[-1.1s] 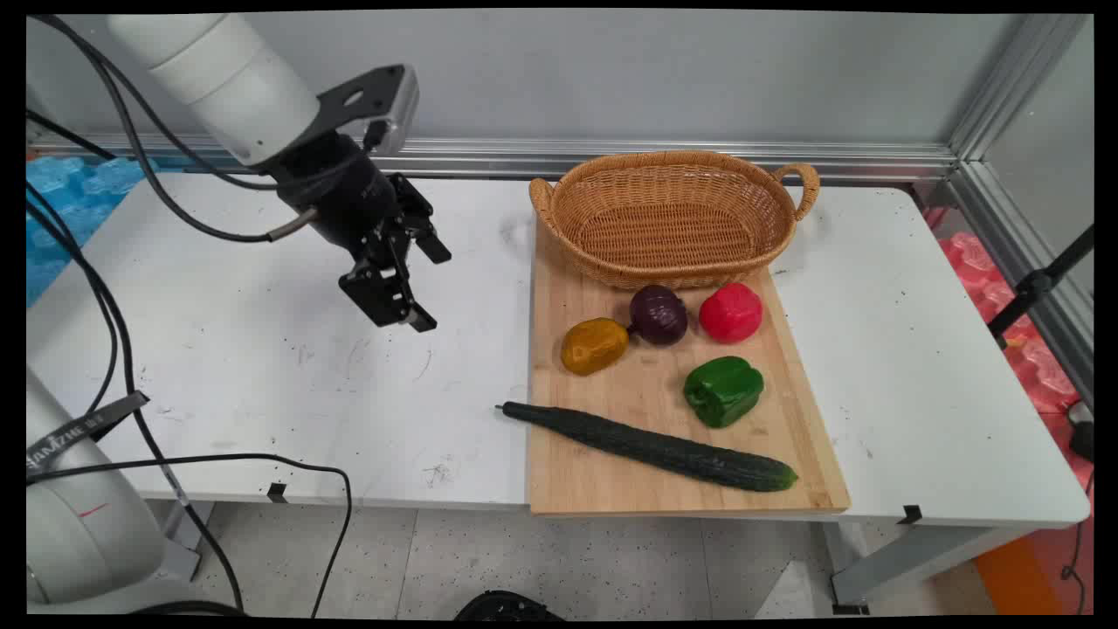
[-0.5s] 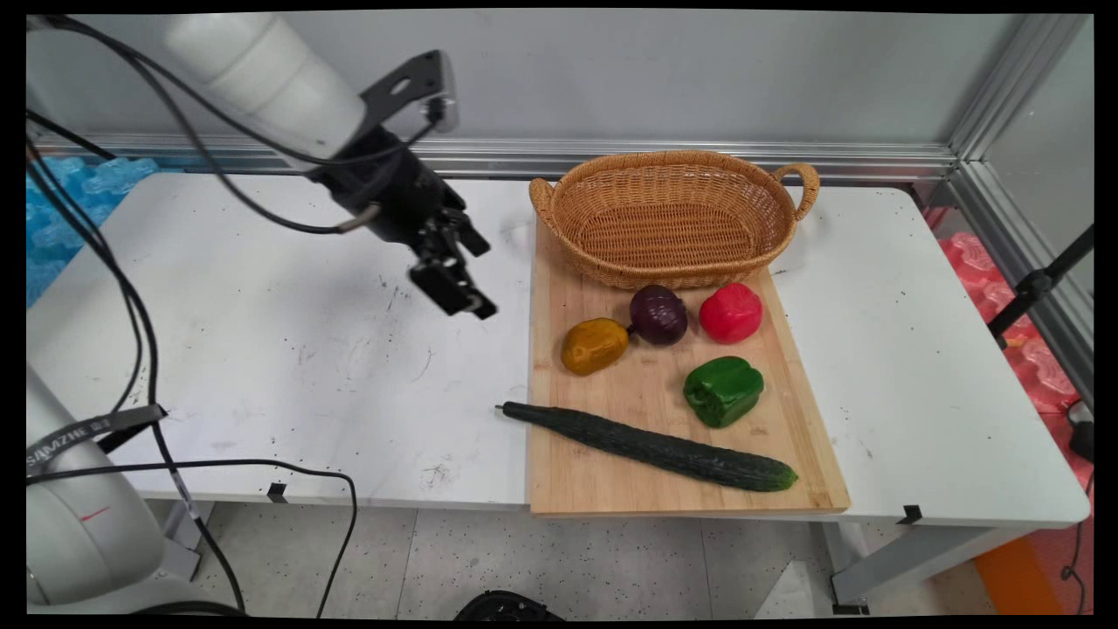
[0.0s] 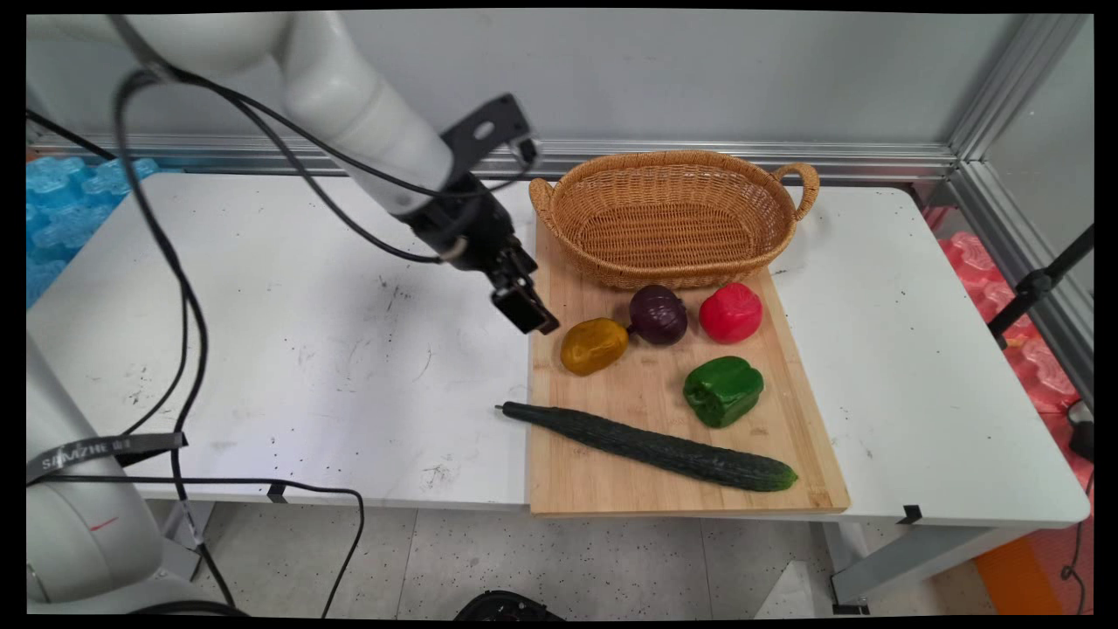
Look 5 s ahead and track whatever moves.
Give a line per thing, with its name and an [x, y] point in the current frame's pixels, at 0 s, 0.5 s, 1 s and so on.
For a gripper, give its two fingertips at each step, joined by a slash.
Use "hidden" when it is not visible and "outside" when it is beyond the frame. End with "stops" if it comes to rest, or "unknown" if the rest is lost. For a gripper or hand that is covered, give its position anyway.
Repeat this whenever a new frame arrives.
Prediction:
yellow potato: [594, 346] [594, 346] [594, 346] [596, 348] [593, 337] [590, 299] [587, 257] [606, 186] [622, 150] [630, 165] [628, 192]
robot gripper: [552, 327]/[531, 267] [582, 344]/[557, 284] [605, 358]/[579, 302] [610, 360]/[591, 325] [608, 351]/[589, 318] [603, 315]/[586, 281] [597, 274]/[583, 241] [614, 205]/[600, 172] [627, 168]/[617, 138] [634, 181]/[625, 153] [632, 207]/[624, 178]

